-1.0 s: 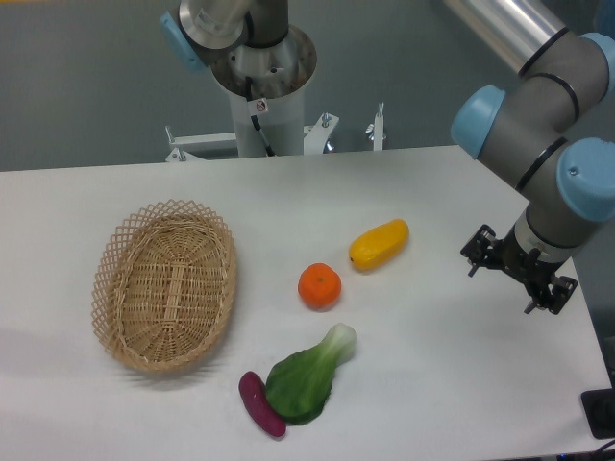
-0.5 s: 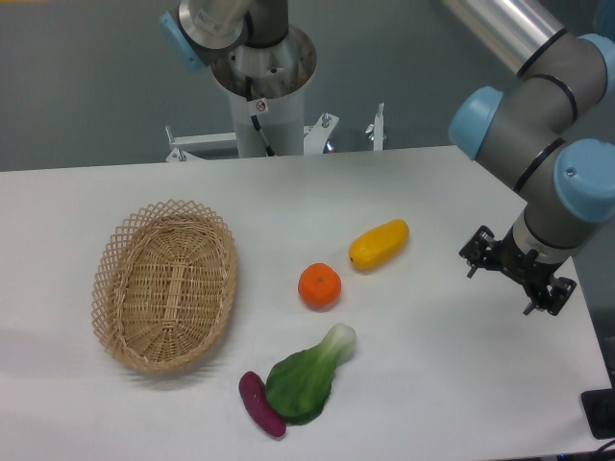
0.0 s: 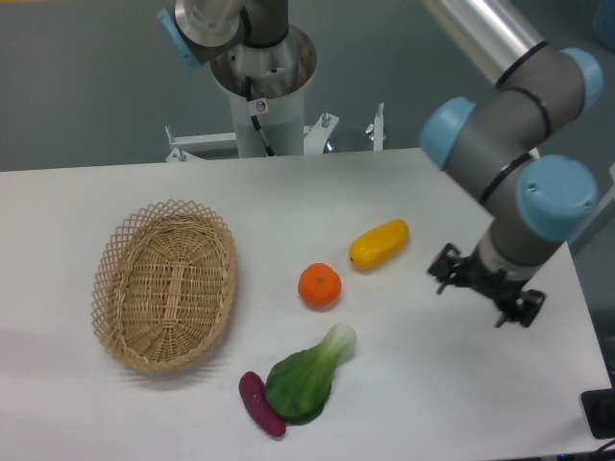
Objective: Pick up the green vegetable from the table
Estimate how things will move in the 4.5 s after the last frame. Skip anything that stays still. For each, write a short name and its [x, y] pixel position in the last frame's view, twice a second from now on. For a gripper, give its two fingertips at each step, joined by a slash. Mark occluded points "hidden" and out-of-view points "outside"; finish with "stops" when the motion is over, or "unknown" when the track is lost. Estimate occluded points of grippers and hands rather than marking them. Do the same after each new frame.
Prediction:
green bok choy: [307, 377] [307, 377] [307, 377] [307, 377] [310, 379] [316, 381] [350, 371] [387, 362] [424, 353] [449, 347]
gripper: [497, 319]/[443, 290] [427, 347]/[376, 316] [391, 362]/[345, 331] [363, 358]/[321, 326] [358, 353]/[333, 335] [354, 348]/[347, 343] [390, 331]/[382, 326] [451, 313]/[442, 307] [487, 308]/[478, 302] [489, 309]/[479, 302]

